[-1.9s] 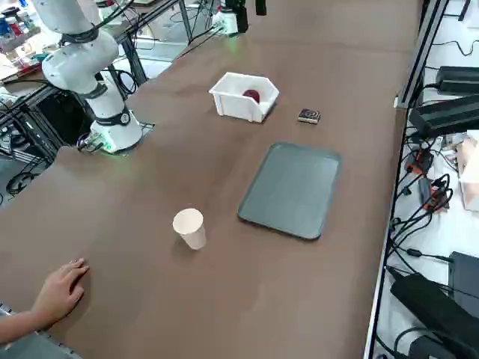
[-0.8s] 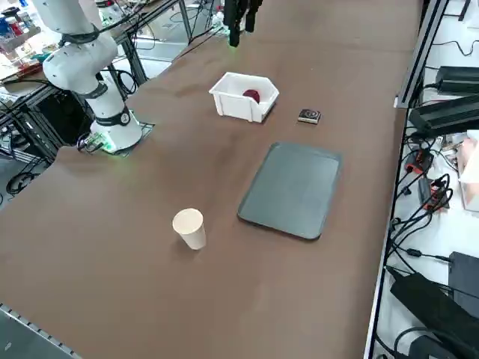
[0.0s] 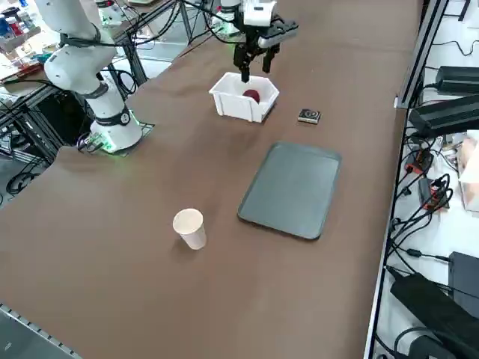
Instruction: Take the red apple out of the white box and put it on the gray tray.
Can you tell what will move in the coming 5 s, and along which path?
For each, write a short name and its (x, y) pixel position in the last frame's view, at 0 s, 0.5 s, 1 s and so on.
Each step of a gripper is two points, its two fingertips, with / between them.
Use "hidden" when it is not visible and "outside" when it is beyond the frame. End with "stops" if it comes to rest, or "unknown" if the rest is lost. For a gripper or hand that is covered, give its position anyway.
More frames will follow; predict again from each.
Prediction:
gripper: (244, 82)/(266, 72) (240, 87)/(264, 81) (239, 87)/(264, 82) (243, 78)/(269, 78) (248, 85)/(271, 88) (250, 86)/(270, 92) (242, 91)/(263, 96) (240, 92)/(260, 95) (239, 95)/(260, 97) (239, 98)/(259, 101) (238, 99)/(258, 102)

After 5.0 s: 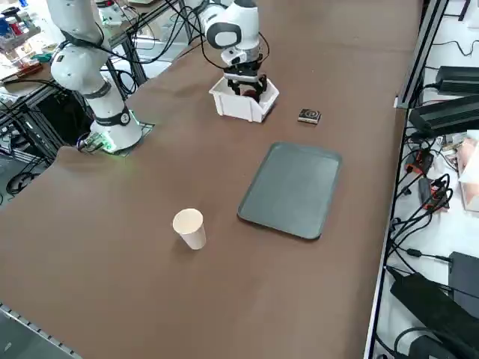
red apple: (251, 99) (251, 99) (251, 99) (251, 99) (252, 98) (252, 98) (253, 98) (253, 96) (255, 92) (256, 86) (258, 77)
gripper: (238, 99)/(258, 102) (239, 101)/(259, 103) (239, 101)/(259, 104) (239, 101)/(259, 104) (240, 101)/(260, 103) (240, 101)/(260, 103) (241, 101)/(259, 103) (243, 101)/(260, 103) (246, 99)/(264, 100) (242, 90)/(261, 92) (240, 73)/(260, 73)

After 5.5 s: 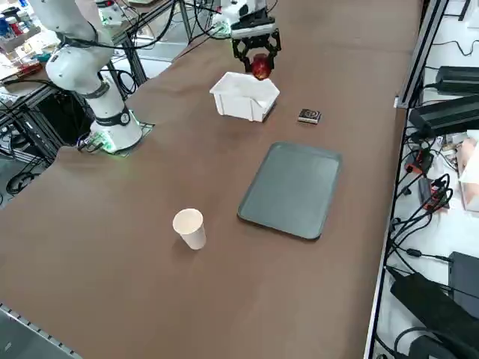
red apple: (260, 67) (279, 87) (290, 121) (301, 154) (306, 173) stops
gripper: (248, 73)/(271, 69) (267, 97)/(290, 88) (295, 131)/(314, 117) (300, 175)/(315, 157) (301, 187)/(314, 170) (300, 189)/(313, 172) (299, 190)/(314, 170) (307, 184)/(321, 164) (323, 157)/(334, 136) (298, 107)/(311, 89) (259, 80)/(279, 63)

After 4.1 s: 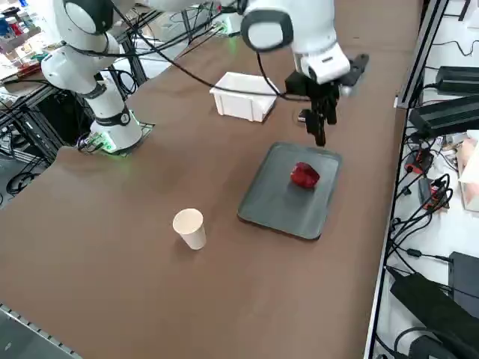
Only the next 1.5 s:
gripper: (321, 147)/(333, 126) (287, 96)/(302, 79) (249, 75)/(270, 58) (224, 52)/(247, 36)

